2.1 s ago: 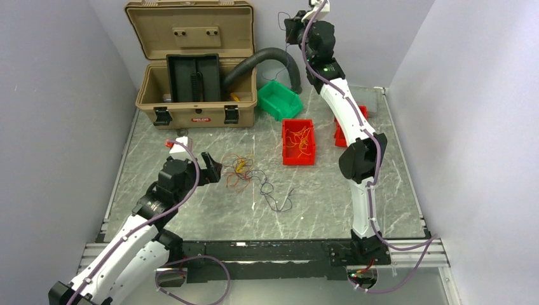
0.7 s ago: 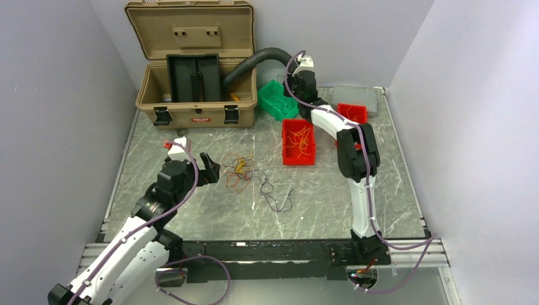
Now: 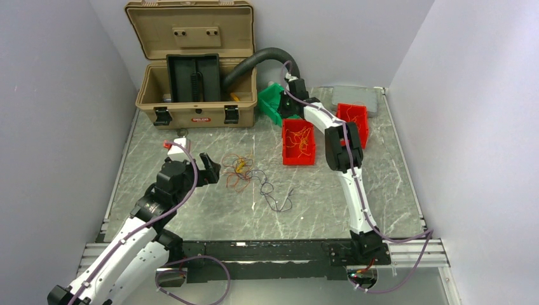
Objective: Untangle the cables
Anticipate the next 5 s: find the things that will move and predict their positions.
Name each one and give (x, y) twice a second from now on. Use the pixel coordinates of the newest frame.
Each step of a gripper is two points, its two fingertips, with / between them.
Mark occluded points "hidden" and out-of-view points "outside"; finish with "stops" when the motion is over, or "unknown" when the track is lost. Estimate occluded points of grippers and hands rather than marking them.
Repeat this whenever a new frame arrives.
green plastic bin: (279, 104) (284, 112) (288, 116) stops
red plastic bin: (298, 142) (300, 148) (302, 152) (302, 152) (302, 152) (304, 152) (306, 151) stops
thin purple cable: (280, 105) (284, 115) (287, 120) stops
robot's left gripper: (196, 167)/(219, 165) (198, 168)/(220, 166) (198, 168)/(221, 166) (198, 168)/(221, 166) (202, 170)/(225, 169) (213, 177)/(234, 174) (218, 176)/(237, 173) (224, 173)/(236, 172) (222, 172)/(237, 170) stops
robot's right gripper: (277, 114)/(277, 114) (282, 128)/(282, 128) (280, 118)/(288, 118) (276, 101)/(298, 101) (274, 131)/(296, 128) (272, 154)/(294, 150) (290, 163)/(309, 161) (279, 161)/(300, 155) (260, 178)/(281, 167) (268, 195)/(288, 184) (277, 189)/(278, 189)

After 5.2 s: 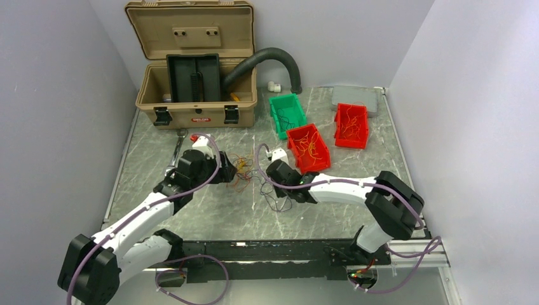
thin purple cable: (269, 190) (269, 190) (270, 190) (270, 185) (263, 157) (266, 147) (270, 142) (299, 124) (311, 116) (289, 125) (272, 146)
thin purple cable: (258, 183) (258, 183) (258, 183) (261, 180) (260, 159) (264, 152) (268, 146) (297, 131) (308, 123) (286, 129) (272, 155)
thin yellow cable: (242, 165) (242, 165) (242, 165) (242, 165) (247, 164) (259, 164) (267, 157) (285, 159) (288, 156) (269, 140) (274, 174)
thin orange cable: (237, 174) (237, 174) (237, 174) (237, 174) (242, 175) (246, 177) stops
robot's left gripper: (219, 169)/(236, 169) (221, 173)/(238, 173) (221, 176)/(239, 176) (220, 176)/(238, 177) (224, 175)/(242, 177) (230, 171)/(248, 173) (246, 160)/(263, 167) (252, 159)/(252, 159) (220, 161)/(220, 161) (224, 152)/(243, 156) (239, 139)/(256, 149)
robot's right gripper: (278, 186)/(279, 186) (267, 179)/(284, 172) (260, 202)/(279, 191) (271, 188)/(271, 188) (271, 149)/(271, 149) (271, 127)/(272, 127) (270, 120)/(271, 119) (299, 102)/(300, 102) (317, 96)/(317, 96) (293, 103)/(293, 103) (268, 112)/(268, 112)

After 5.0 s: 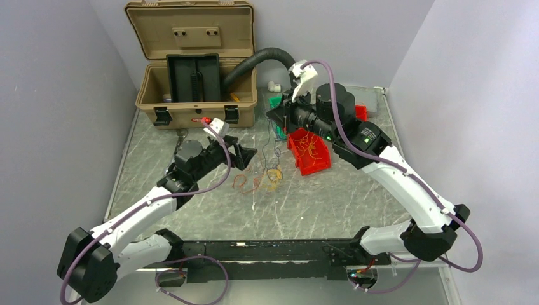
thin purple cable: (272, 147) (269, 137) (262, 150) (253, 153) (254, 144) (233, 138) (198, 131) (220, 132) (239, 142) (256, 132) (267, 114)
thin purple cable: (271, 156) (269, 144) (269, 161) (261, 169) (259, 171) (261, 175) (263, 179) (260, 189) stops
thin yellow cable: (274, 175) (260, 151) (248, 160) (237, 170) stops
robot's left gripper: (239, 139)/(256, 149) (243, 138)/(259, 148) (246, 138)/(246, 138) (244, 120)/(244, 120) (248, 112)/(248, 112) (222, 86)/(222, 86) (145, 85)/(145, 85) (198, 92)/(198, 92) (235, 104)/(235, 104) (251, 110)/(251, 110) (240, 117)/(256, 121)
robot's right gripper: (268, 112)/(268, 112) (263, 116)/(264, 116) (264, 117)/(266, 115) (273, 162)/(291, 151) (256, 164)/(270, 147) (250, 172)/(259, 165) (279, 172)/(283, 172) (267, 164)/(282, 155) (256, 146)/(269, 129) (248, 141)/(257, 127) (256, 128)/(256, 128)

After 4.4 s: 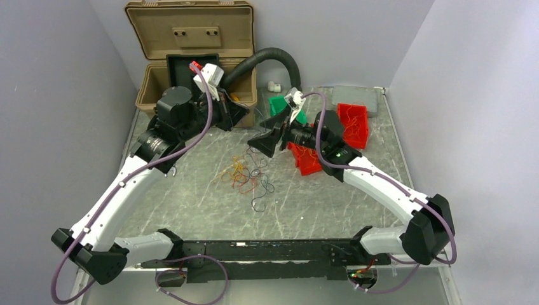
thin purple cable: (254, 135) (265, 117) (276, 100) (275, 87) (282, 100) (288, 113) stops
robot's left gripper: (249, 109)/(249, 109) (249, 112)/(256, 114) (225, 135)/(246, 136) (221, 153)/(242, 154) (221, 155)/(242, 155) (222, 155)/(243, 155) (222, 155)/(243, 155) (223, 156)/(244, 157) (224, 157)/(245, 158) stops
robot's right gripper: (248, 141)/(259, 124) (253, 131)/(253, 131) (274, 102)/(275, 102) (274, 85)/(274, 85) (283, 101)/(283, 101) (288, 118)/(290, 117) (283, 113)/(298, 112) (284, 109)/(303, 108) (283, 104)/(295, 104) (286, 108)/(286, 108) (285, 118)/(288, 118)

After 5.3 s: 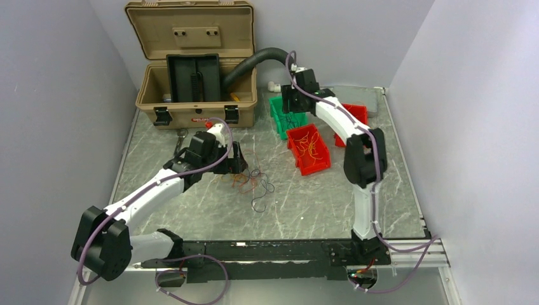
thin purple cable: (260, 189) (260, 189) (260, 189) (260, 189) (262, 189) (267, 184) (269, 186) (275, 180) (297, 156) (315, 110) (304, 92)
thin yellow cable: (237, 174) (237, 174) (237, 174) (237, 174) (237, 174) (237, 174) (240, 176) (237, 176) (220, 175) stops
robot's left gripper: (227, 165)/(247, 165) (225, 164)/(245, 166) (224, 163)/(244, 169) (224, 164)/(244, 168) (225, 167)/(243, 169) (227, 163)/(244, 164) (231, 161)/(247, 160) (244, 166)/(244, 166) (216, 167)/(216, 167) (212, 164)/(212, 164) (218, 159)/(218, 159)
robot's right gripper: (283, 111)/(297, 109) (270, 149)/(290, 142) (259, 179)/(277, 168) (258, 189)/(273, 181) (266, 186)/(266, 186) (271, 175)/(272, 175) (278, 180)/(279, 180) (286, 175)/(287, 175) (329, 141)/(329, 141) (330, 91)/(331, 91) (318, 67)/(318, 67)

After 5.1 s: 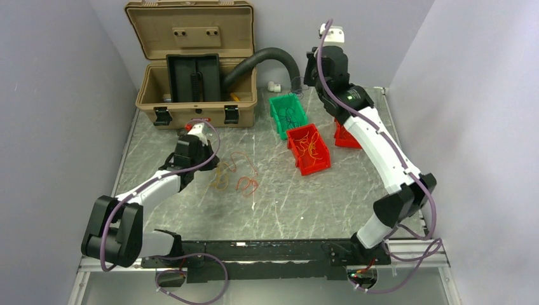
thin purple cable: (298, 91) (294, 87) (290, 83) (287, 89) (288, 109) (289, 117) stops
robot's right gripper: (310, 67)/(311, 67) (295, 80)/(296, 80) (294, 67)/(295, 67) (292, 75)/(293, 75) (294, 110)/(294, 110) (292, 116)/(294, 116) (290, 91)/(298, 91) (266, 140)/(288, 134) (241, 166)/(260, 156) (242, 189)/(258, 174) (249, 184)/(256, 179)

